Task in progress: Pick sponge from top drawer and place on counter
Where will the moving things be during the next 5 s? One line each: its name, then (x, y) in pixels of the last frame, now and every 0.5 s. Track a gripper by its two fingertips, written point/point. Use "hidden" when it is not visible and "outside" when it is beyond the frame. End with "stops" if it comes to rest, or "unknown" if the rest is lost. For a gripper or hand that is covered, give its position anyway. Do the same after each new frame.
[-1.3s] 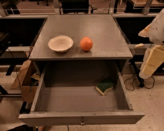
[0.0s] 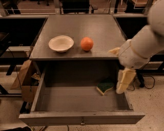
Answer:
robot gripper with yellow fingers: (109, 52)/(119, 92) (100, 56)/(113, 93) (92, 60)/(108, 94) (87, 64)/(104, 95) (89, 67)/(105, 95) (91, 70)/(106, 95) (95, 71)/(110, 95) (96, 72)/(111, 96) (97, 73)/(111, 97) (100, 79)/(110, 97) (103, 80)/(112, 97)

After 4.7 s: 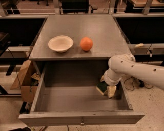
green and yellow sponge: (105, 86) (109, 87) (114, 88) (118, 83) (124, 65) (116, 50) (109, 33) (105, 19) (103, 12) (96, 17) (90, 21)
robot gripper with yellow fingers: (100, 81)/(110, 97) (105, 80)/(113, 96) (109, 80)/(116, 95) (114, 74)/(120, 90) (120, 58)/(126, 73) (111, 41)/(116, 56) (105, 26)/(109, 39) (102, 13)/(105, 25) (100, 9)/(101, 18) (94, 14)/(94, 23) (88, 18)/(89, 27)

